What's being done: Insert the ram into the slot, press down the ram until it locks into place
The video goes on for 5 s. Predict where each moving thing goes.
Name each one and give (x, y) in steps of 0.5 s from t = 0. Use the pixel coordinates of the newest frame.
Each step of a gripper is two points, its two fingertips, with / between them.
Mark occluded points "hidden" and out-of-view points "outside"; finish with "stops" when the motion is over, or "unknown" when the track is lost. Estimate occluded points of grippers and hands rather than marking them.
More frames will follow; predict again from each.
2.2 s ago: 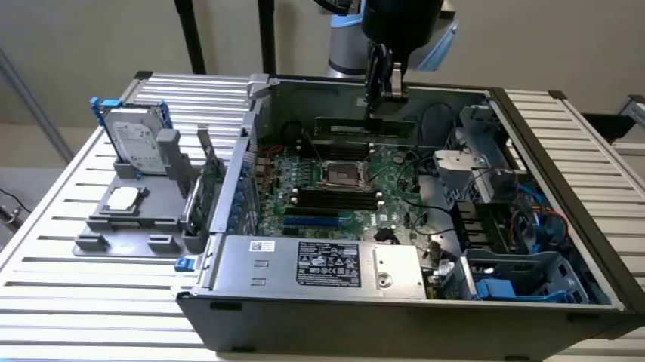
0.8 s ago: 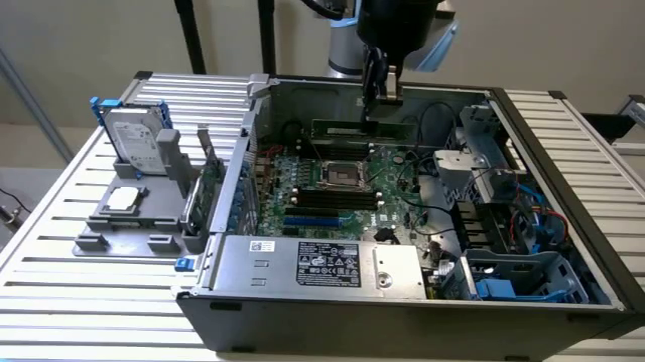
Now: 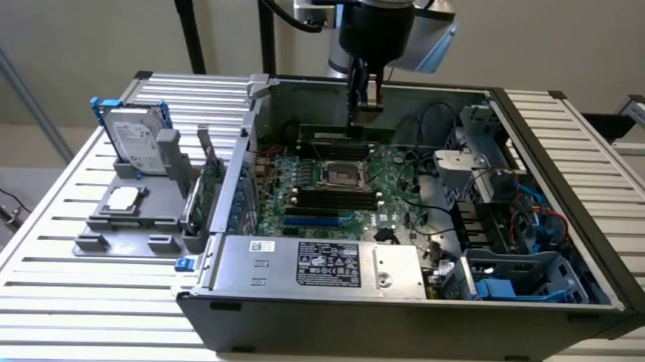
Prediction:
green RAM stick: (347, 136) (346, 140) (346, 144) (346, 147) (346, 151) (346, 156) (346, 161) (344, 166) (344, 170) (341, 175) (339, 179)
black robot gripper: (353, 137)/(355, 131) (353, 141)/(355, 135) (352, 145)/(354, 138) (352, 148)/(354, 142) (352, 152)/(354, 146) (351, 157)/(353, 151) (351, 162)/(353, 156) (350, 167)/(352, 161) (349, 172)/(351, 166) (346, 176)/(348, 170) (344, 180)/(346, 174)

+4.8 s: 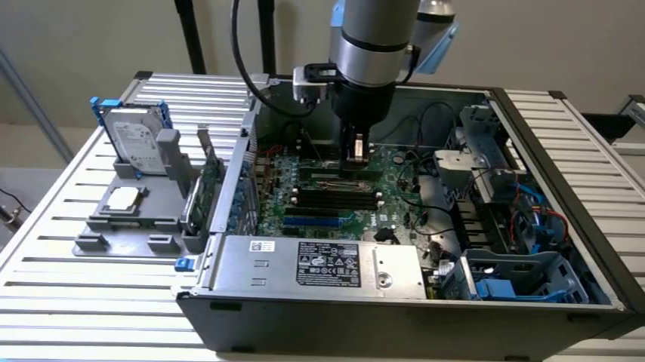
green RAM stick: (340, 178) (339, 181) (339, 184) (338, 186) (338, 188) stops
black robot gripper: (345, 179)/(347, 173) (344, 182)/(346, 176) (344, 185)/(346, 179) (343, 187)/(345, 181) (343, 189)/(345, 183) stops

